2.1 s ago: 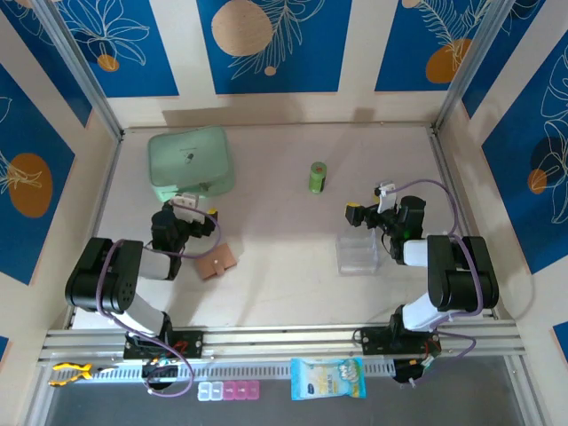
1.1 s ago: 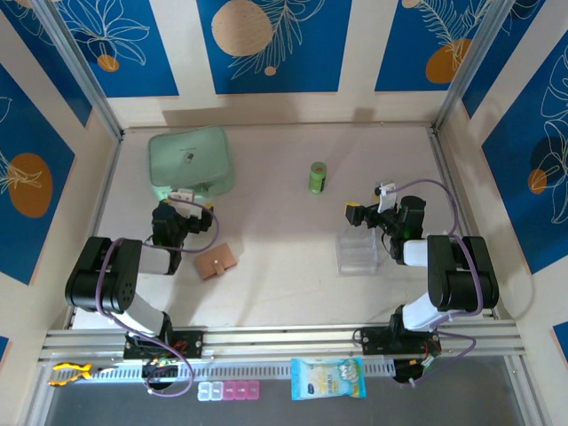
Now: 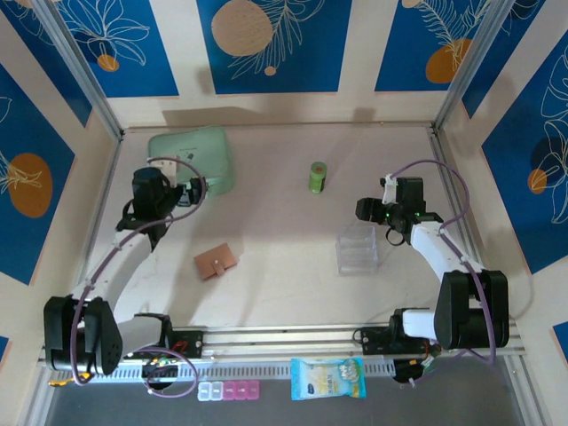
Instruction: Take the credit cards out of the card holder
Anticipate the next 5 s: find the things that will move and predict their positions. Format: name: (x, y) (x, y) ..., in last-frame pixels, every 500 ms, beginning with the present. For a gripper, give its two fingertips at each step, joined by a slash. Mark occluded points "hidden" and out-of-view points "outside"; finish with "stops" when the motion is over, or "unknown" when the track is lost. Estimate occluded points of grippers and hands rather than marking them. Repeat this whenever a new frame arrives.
clear plastic tray: (358, 251) (358, 251) (358, 251) (356, 246) (351, 246) (317, 224) (284, 214) (281, 210) (279, 205) (280, 200) (280, 200)
robot's left gripper: (167, 176)/(199, 176) (172, 183)/(203, 184) stops
robot's right gripper: (373, 204)/(395, 208) (384, 228)/(393, 232) (383, 230)/(389, 232) (385, 228)/(389, 229) (383, 227)/(385, 227) (344, 199)/(345, 199) (307, 189)/(308, 189) (306, 190)/(307, 190) (304, 181)/(304, 181) (304, 177)/(305, 177) (301, 178)/(309, 178)

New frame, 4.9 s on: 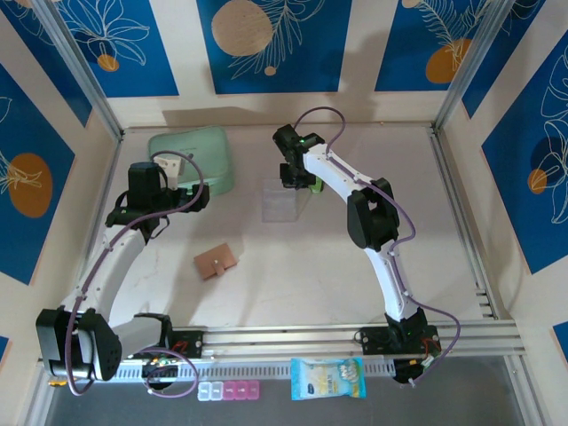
brown leather card holder: (215, 261) (215, 261) (215, 261) (216, 262) (222, 268) (224, 269) (227, 268) (248, 255) (264, 256) (269, 259) (271, 259)
robot's left gripper: (173, 184)/(204, 187) (175, 185)/(204, 187) (192, 214)/(216, 209) (208, 242)/(232, 237) (212, 266)/(240, 264) (211, 269)/(241, 269) (217, 269)/(243, 269) (240, 256)/(263, 256) (257, 258)/(279, 258) (260, 261)/(285, 260) (261, 258)/(284, 255)
robot's right gripper: (302, 178)/(308, 178) (300, 177)/(309, 177) (300, 175)/(310, 176) (304, 183)/(315, 184) (306, 185)/(318, 186) (307, 185)/(318, 186) (313, 187)/(324, 189) (320, 189)/(331, 191) (327, 193)/(339, 196) (328, 194)/(339, 197) (323, 195)/(334, 198)

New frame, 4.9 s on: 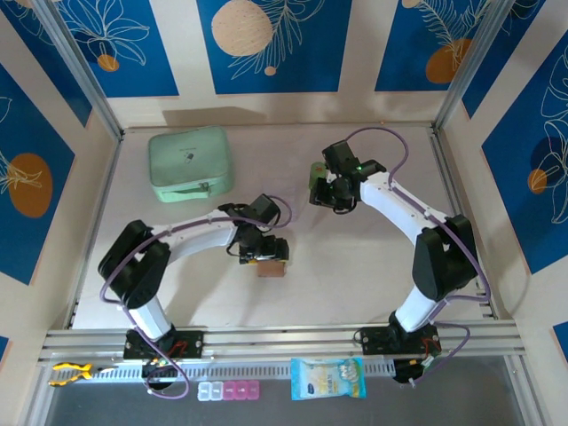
robot's left gripper: (261, 259)/(285, 257) (256, 244)/(258, 243) (260, 250)/(260, 249) (260, 256)/(260, 256) (260, 257)/(260, 256) (259, 257)/(259, 257) (259, 257)/(259, 257) (258, 258)/(259, 257) (256, 254)/(258, 252) (254, 250)/(256, 248) (253, 247)/(257, 244)
robot's right gripper: (325, 193)/(336, 196) (306, 215)/(317, 217) (283, 240)/(294, 240) (276, 244)/(287, 244) (274, 246)/(285, 246) (275, 248)/(284, 247) (279, 248)/(280, 247) (285, 247)/(289, 246) (291, 247)/(298, 247) stops

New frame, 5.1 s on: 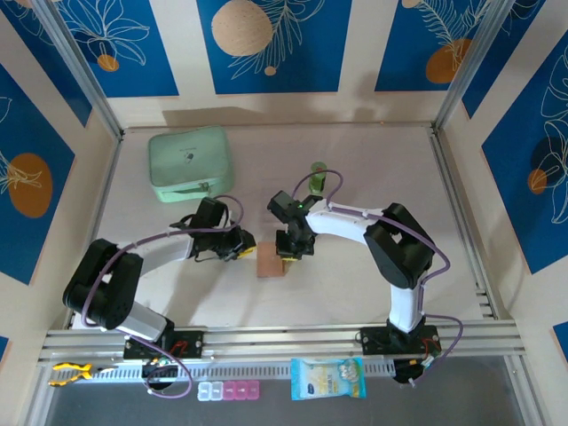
robot's left gripper: (253, 247)/(257, 244) (246, 242)/(251, 239) (236, 238)/(241, 234) (237, 240)/(242, 237) (247, 250)/(249, 249) stops
robot's right gripper: (294, 248)/(296, 248) (298, 241)/(300, 241) (284, 235)/(286, 235) (287, 234)/(288, 234) (315, 246)/(316, 246) (313, 248)/(314, 248) (312, 247)/(314, 247) (312, 246)/(317, 246) (317, 238)/(327, 239) (318, 247)/(334, 247) (318, 243)/(334, 243)

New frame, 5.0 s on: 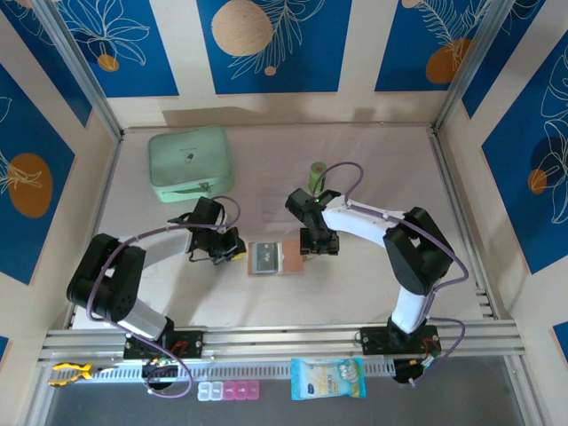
robot's left gripper: (246, 251)/(247, 251) (251, 252)/(252, 252) (251, 257)/(251, 257) (251, 258)/(252, 258) (251, 258)/(252, 257) (251, 251)/(251, 250) (262, 250)/(262, 250) (263, 255)/(263, 255) stops
robot's right gripper: (318, 243)/(334, 243) (289, 222)/(306, 222) (285, 243)/(306, 241) (298, 250)/(318, 248) (299, 251)/(316, 250) (299, 250)/(316, 250) (288, 238)/(303, 239) (278, 245)/(288, 247) (276, 244)/(282, 245) stops

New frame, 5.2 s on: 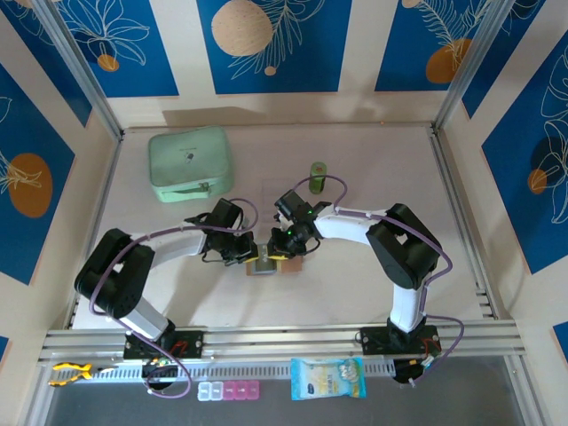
robot's right gripper: (276, 247)/(280, 248) (275, 247)/(282, 249) (279, 246)/(286, 247) (276, 243)/(283, 245) (274, 245)/(280, 246) (273, 247)/(279, 248) (277, 245)/(283, 247) (280, 244)/(286, 245) (285, 238)/(291, 239) (282, 240)/(291, 242) (283, 244)/(290, 247)

